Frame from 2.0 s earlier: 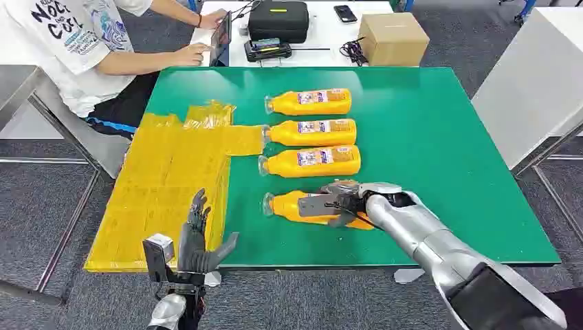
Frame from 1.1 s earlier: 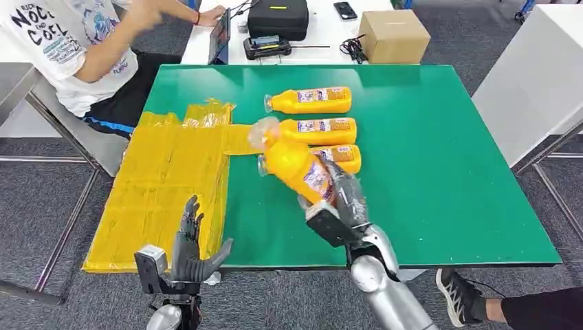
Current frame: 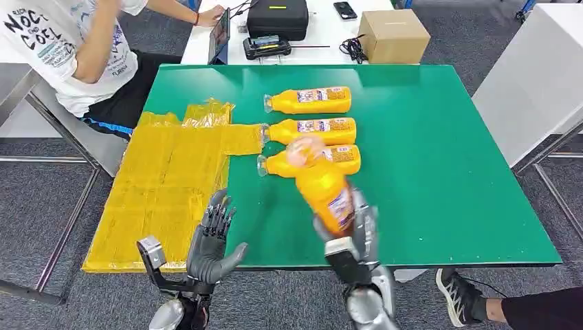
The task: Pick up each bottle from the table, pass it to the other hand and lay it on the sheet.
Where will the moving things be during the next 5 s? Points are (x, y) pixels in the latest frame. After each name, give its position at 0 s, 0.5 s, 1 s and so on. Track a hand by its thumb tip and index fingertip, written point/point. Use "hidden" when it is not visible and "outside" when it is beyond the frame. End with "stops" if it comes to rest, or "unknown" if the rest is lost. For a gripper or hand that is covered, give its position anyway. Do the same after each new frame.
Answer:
orange bottle: (324, 189) (282, 204) (260, 211) (250, 214) (236, 220) (222, 227) (211, 231) (207, 230) stops
left robot hand: (245, 244)/(224, 191) (248, 235)/(222, 181) (252, 236)/(224, 182) (254, 241)/(229, 189) (254, 239)/(235, 188) (249, 239)/(234, 189) (237, 240)/(224, 193) (235, 238)/(221, 191) (234, 237)/(218, 187) stops
right robot hand: (316, 219)/(351, 187) (280, 237)/(305, 197) (262, 246)/(281, 201) (255, 250)/(270, 201) (247, 255)/(256, 206) (237, 260)/(242, 211) (227, 263)/(231, 215) (224, 262)/(227, 215) stops

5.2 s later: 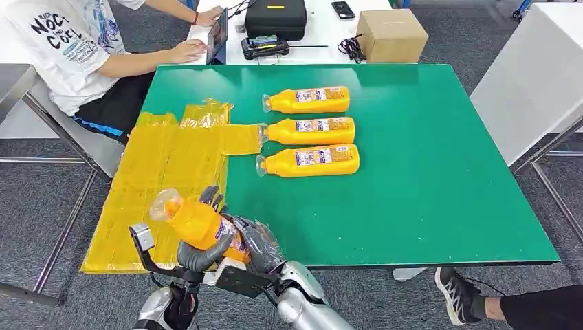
orange bottle: (205, 228) (205, 228) (205, 228) (206, 227) (203, 221) (197, 212) (185, 204) (160, 182) (143, 182) (148, 196) (153, 197)
left robot hand: (231, 234)/(216, 187) (231, 234)/(215, 186) (230, 232)/(213, 191) (228, 230)/(209, 199) (222, 217)/(199, 191) (216, 208)/(188, 180) (206, 203)/(181, 174) (177, 200)/(174, 157) (163, 198)/(170, 161) (164, 210)/(173, 176) (170, 213)/(177, 171)
right robot hand: (220, 259)/(223, 214) (220, 259)/(223, 214) (220, 259)/(223, 215) (220, 259)/(224, 215) (226, 260)/(234, 207) (236, 257)/(253, 195) (274, 238)/(285, 171) (314, 245)/(327, 145) (312, 244)/(316, 143) (301, 243)/(300, 148) (296, 240)/(293, 151)
human hand on the left: (195, 41)/(209, 46) (195, 41)/(209, 46) (196, 41)/(210, 44) (197, 40)/(211, 42) (194, 39)/(208, 42) (194, 38)/(208, 42) (194, 39)/(208, 41) (194, 40)/(208, 43) (194, 44)/(208, 48) (191, 44)/(205, 49) (154, 63)/(164, 70)

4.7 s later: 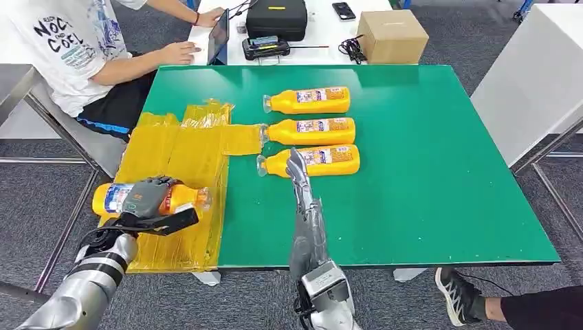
orange bottle: (150, 200) (154, 196) (154, 196) (155, 196) (155, 196) (174, 127) (179, 109) stops
orange bottle: (311, 161) (311, 161) (316, 185) (322, 209) (323, 214) (323, 214) (323, 214) (321, 212) (319, 209) stops
left robot hand: (166, 213)/(175, 180) (173, 213)/(179, 166) (181, 223)/(183, 171) (188, 232)/(187, 177) (176, 196)/(148, 143) (166, 188)/(114, 147) (171, 209)/(115, 172) (183, 215)/(132, 176) (196, 217)/(151, 175) (206, 217)/(165, 173) (213, 212)/(173, 169)
right robot hand: (297, 242)/(294, 149) (296, 239)/(291, 152) (294, 236)/(288, 156) (291, 234)/(285, 160) (288, 232)/(284, 162) (284, 219)/(315, 157) (314, 212)/(346, 167) (326, 215)/(346, 169) (331, 219)/(338, 169) (331, 222)/(329, 169) (329, 228)/(315, 181)
human hand on the left: (189, 44)/(201, 48) (130, 76)/(138, 84) (191, 100)/(201, 110) (251, 124)/(264, 136) (150, 164)/(146, 187) (148, 113)/(157, 123) (152, 63)/(165, 69) (166, 52)/(179, 57) (185, 49)/(198, 53) (196, 47)/(209, 51) (195, 46)/(208, 50)

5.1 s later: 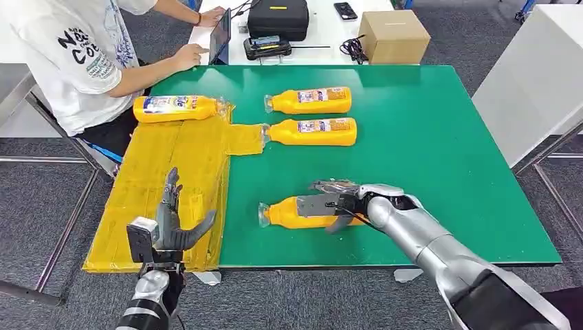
orange bottle: (317, 211) (316, 211) (309, 206) (301, 201) (296, 200) (294, 202) (291, 205) (276, 208) (270, 204) (271, 201) (247, 210)
orange bottle: (311, 132) (311, 132) (309, 132) (307, 132) (306, 132) (307, 132) (308, 131) (308, 131) (308, 131) (329, 178) (340, 204)
left robot hand: (214, 211)/(175, 169) (218, 212)/(179, 170) (218, 215)/(180, 172) (218, 217)/(181, 174) (222, 219)/(188, 174) (232, 220)/(202, 171) (241, 222)/(216, 168) (248, 221)/(227, 163) (254, 227)/(234, 167) (256, 235)/(236, 173) (254, 239)/(239, 172)
right robot hand: (329, 230)/(312, 184) (335, 233)/(317, 189) (325, 229)/(315, 187) (316, 224)/(313, 185) (306, 223)/(312, 186) (297, 228)/(313, 190) (289, 232)/(314, 194) (271, 238)/(302, 200) (261, 235)/(296, 199) (261, 230)/(297, 196) (251, 242)/(274, 204)
human hand on the left: (195, 46)/(208, 49) (193, 45)/(206, 48) (193, 43)/(206, 47) (192, 40)/(205, 45) (185, 43)/(197, 48) (166, 54)/(176, 60) (148, 65)/(155, 71) (127, 70)/(134, 78) (231, 125)/(245, 110) (270, 176)/(287, 172) (283, 207)/(296, 196)
human hand on the right: (218, 22)/(225, 9) (218, 23)/(226, 10) (216, 25)/(224, 12) (214, 26)/(222, 14) (213, 27)/(220, 15) (213, 25)/(220, 13) (213, 24)/(220, 11) (185, 11)/(193, 11) outside outside outside

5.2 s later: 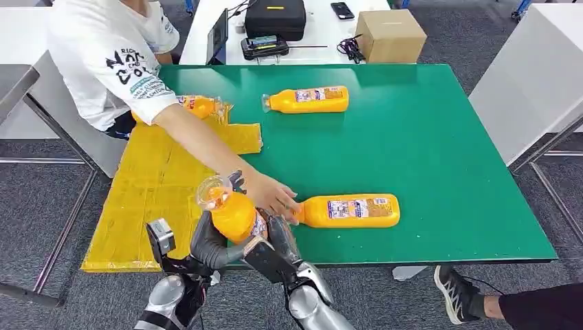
orange bottle: (235, 215) (234, 218) (234, 221) (236, 222) (233, 221) (224, 216) (179, 192) (153, 167) (155, 179) (164, 205) (164, 206)
left robot hand: (252, 241)/(240, 171) (253, 237)/(238, 173) (253, 236)/(242, 180) (255, 238)/(247, 190) (251, 232)/(242, 185) (239, 216)/(224, 174) (200, 190)/(178, 164) (179, 170)/(146, 144) (185, 193)/(189, 150) (187, 221)/(203, 184) (186, 223)/(204, 185)
right robot hand: (246, 248)/(262, 209) (243, 250)/(258, 211) (242, 252)/(257, 215) (243, 252)/(259, 217) (248, 240)/(271, 200) (258, 212)/(298, 161) (305, 202)/(329, 141) (323, 228)/(354, 134) (319, 228)/(346, 132) (299, 201)/(334, 134) (269, 201)/(325, 136)
human hand on the left: (288, 217)/(300, 201) (259, 103)/(270, 95) (129, 12)/(139, 18) (110, 26)/(119, 32) (111, 27)/(121, 34) (121, 33)/(130, 39) (126, 26)/(136, 34) (128, 29)/(138, 36) (131, 29)/(141, 37) (133, 34)/(143, 42) (134, 37)/(144, 44)

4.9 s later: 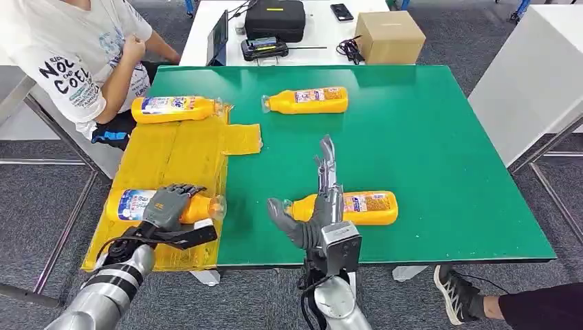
orange bottle: (164, 206) (166, 206) (167, 206) (170, 208) (170, 207) (169, 197) (170, 170) (173, 134) (173, 127) stops
left robot hand: (186, 222)/(204, 188) (188, 223)/(202, 171) (192, 222)/(200, 172) (201, 215)/(187, 167) (185, 191)/(151, 153) (152, 164)/(81, 129) (148, 167)/(71, 131) (160, 184)/(92, 149) (169, 191)/(107, 154) (175, 191)/(117, 155) (179, 191)/(122, 153)
right robot hand: (271, 201)/(327, 136) (261, 202)/(319, 139) (259, 203)/(316, 140) (257, 203)/(311, 143) (255, 204)/(309, 146) (254, 207)/(302, 144) (272, 211)/(311, 154) (300, 214)/(332, 171) (322, 220)/(346, 178) (336, 225)/(352, 177) (344, 228)/(356, 176)
human hand on the left: (134, 36)/(144, 44) (135, 38)/(145, 46) (136, 38)/(146, 46) (136, 39)/(146, 46) (125, 47)/(134, 53) (124, 132)/(132, 128) (128, 153)/(136, 146) (133, 107)/(140, 113) (141, 46)/(152, 51) outside outside

